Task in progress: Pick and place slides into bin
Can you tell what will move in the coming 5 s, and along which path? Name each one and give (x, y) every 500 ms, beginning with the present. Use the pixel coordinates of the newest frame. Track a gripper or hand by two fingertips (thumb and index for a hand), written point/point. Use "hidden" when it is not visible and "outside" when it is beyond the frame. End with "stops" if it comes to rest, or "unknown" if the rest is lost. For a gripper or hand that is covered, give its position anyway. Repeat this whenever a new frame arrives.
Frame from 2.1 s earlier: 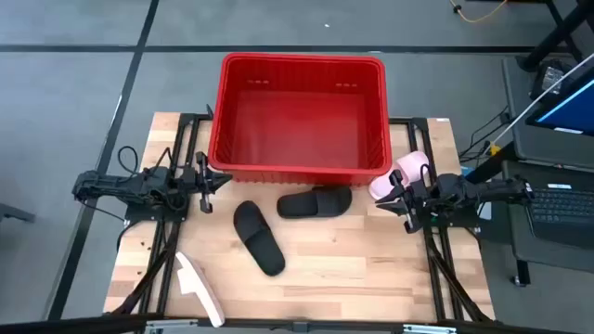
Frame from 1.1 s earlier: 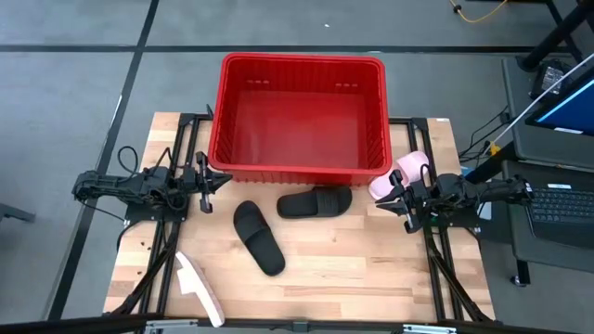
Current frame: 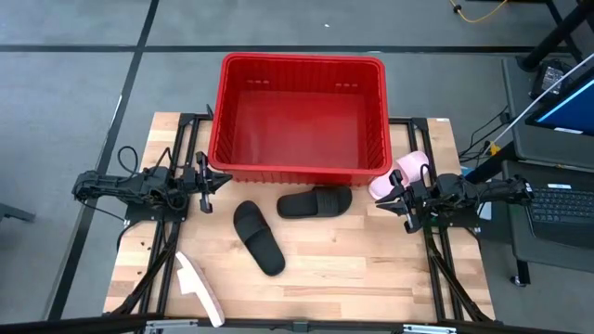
robot's left gripper: (233, 177)/(233, 177) (233, 177)/(233, 177) (233, 177)/(233, 177) (233, 177)/(233, 177) (231, 174)/(231, 174) (227, 179)/(227, 180) (243, 187)/(243, 188) (250, 200)/(249, 200) (251, 210)/(251, 211) stops
robot's right gripper: (377, 206)/(376, 203) (377, 206)/(376, 203) (377, 206)/(376, 203) (377, 206)/(376, 203) (377, 206)/(376, 203) (377, 201)/(376, 198) (387, 193)/(386, 189) (380, 196)/(378, 193) (346, 202)/(345, 198) (328, 206)/(327, 203) (320, 199)/(319, 196)

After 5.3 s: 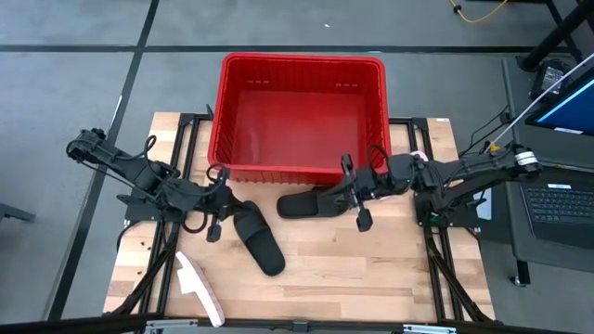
robot's left gripper: (252, 210)/(252, 210) (244, 217)/(244, 217) (243, 235)/(243, 235) (255, 243)/(255, 243) (255, 239)/(255, 242) (253, 238)/(255, 247) (244, 233)/(248, 242) (248, 235)/(252, 243) (247, 229)/(252, 237) (249, 226)/(253, 233) (251, 233)/(251, 233)
robot's right gripper: (320, 199)/(320, 199) (320, 197)/(320, 197) (315, 227)/(315, 227) (327, 244)/(327, 243) (330, 244)/(329, 242) (330, 244)/(330, 242) (327, 247)/(327, 244) (321, 251)/(320, 248) stops

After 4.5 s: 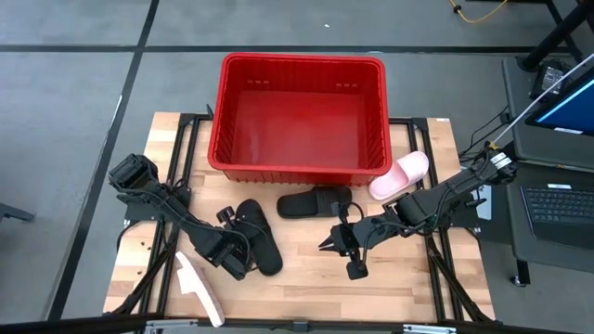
black slide sandal: (259, 237) (257, 240) (267, 237) (278, 235) (288, 232) (282, 183) (274, 152) (265, 139) (261, 119) (260, 113) (259, 112)
robot's left gripper: (249, 226)/(253, 233) (251, 233)/(251, 233) (264, 244)/(264, 245) (274, 233)/(275, 234) (281, 208)/(281, 208) (275, 161)/(275, 162) (269, 132)/(269, 132) (259, 120)/(259, 120) (257, 99)/(257, 100) (256, 85)/(256, 85) (259, 94)/(259, 95)
robot's right gripper: (321, 251)/(320, 249) (321, 253)/(321, 250) (324, 258)/(323, 256) (323, 261)/(322, 260) (316, 233)/(316, 233) (339, 213)/(339, 213) (334, 188)/(334, 188) (331, 170)/(331, 170) (329, 154)/(330, 153) (331, 139)/(331, 138) (335, 137)/(335, 136)

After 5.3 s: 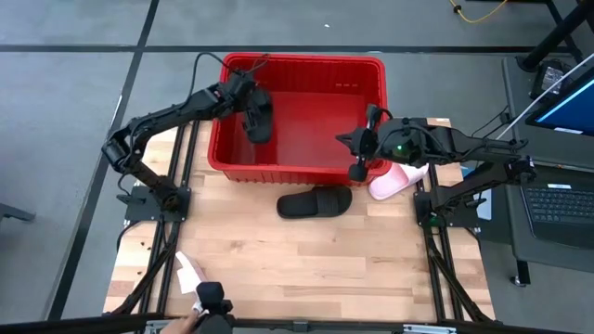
black slide sandal: (258, 115) (257, 122) stops
human hand: (199, 320)/(198, 310) (200, 322)/(200, 312) (197, 321)/(197, 311) (197, 321)/(197, 311) (197, 319)/(198, 309) (199, 316)/(200, 306) (198, 316)/(200, 306) (197, 315)/(197, 304) (198, 321)/(198, 311) (203, 331)/(201, 324) outside
robot's left gripper: (256, 99)/(256, 99) (256, 106)/(256, 106) (252, 109)/(252, 109) (251, 109)/(251, 109) (252, 109)/(252, 109) (252, 109)/(253, 109) (252, 109)/(252, 111) (250, 107)/(251, 111) (252, 113)/(253, 117) (264, 100)/(265, 104) (263, 121)/(263, 121)

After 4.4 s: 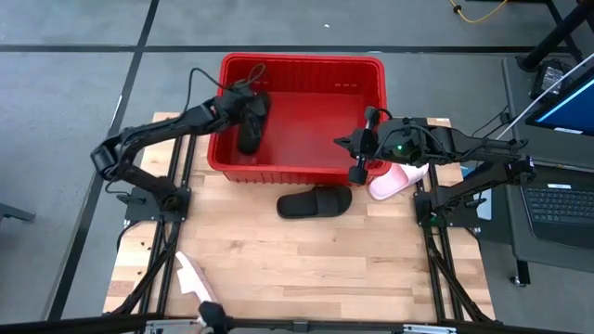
robot's left gripper: (262, 102)/(264, 106) (264, 112)/(264, 112) (261, 147)/(261, 147) (259, 167)/(259, 167) (252, 191)/(252, 191) (258, 207)/(258, 207) (265, 206)/(265, 206) (266, 205)/(266, 205) (267, 203)/(267, 203) stops
robot's right gripper: (334, 142)/(334, 142) (336, 139)/(336, 139) (336, 146)/(336, 146) (315, 175)/(315, 175) (313, 209)/(313, 209) (337, 219)/(337, 219) (336, 228)/(336, 228) (348, 220)/(348, 220) (349, 214)/(349, 214) (344, 211)/(345, 210) (344, 211)/(346, 208)

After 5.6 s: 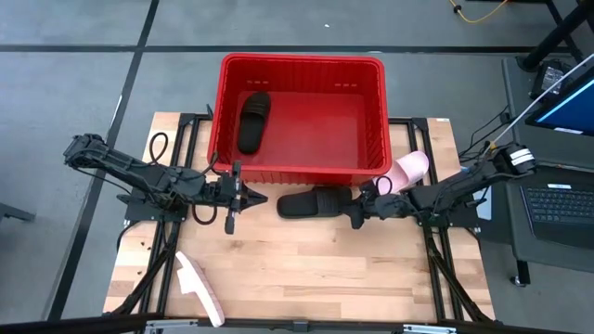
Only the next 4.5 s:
black slide sandal: (315, 202) (315, 202) (315, 202) (314, 202) (314, 202) (312, 204) (308, 211) (301, 218) (287, 225) (279, 218)
robot's right gripper: (337, 208)/(340, 205) (336, 209)/(339, 207) (337, 211)/(343, 206) (335, 213)/(340, 208) (329, 215)/(334, 211) (326, 215)/(329, 212) (325, 216)/(325, 216) (322, 227)/(322, 227) (308, 235)/(308, 234) (298, 223)/(298, 223)

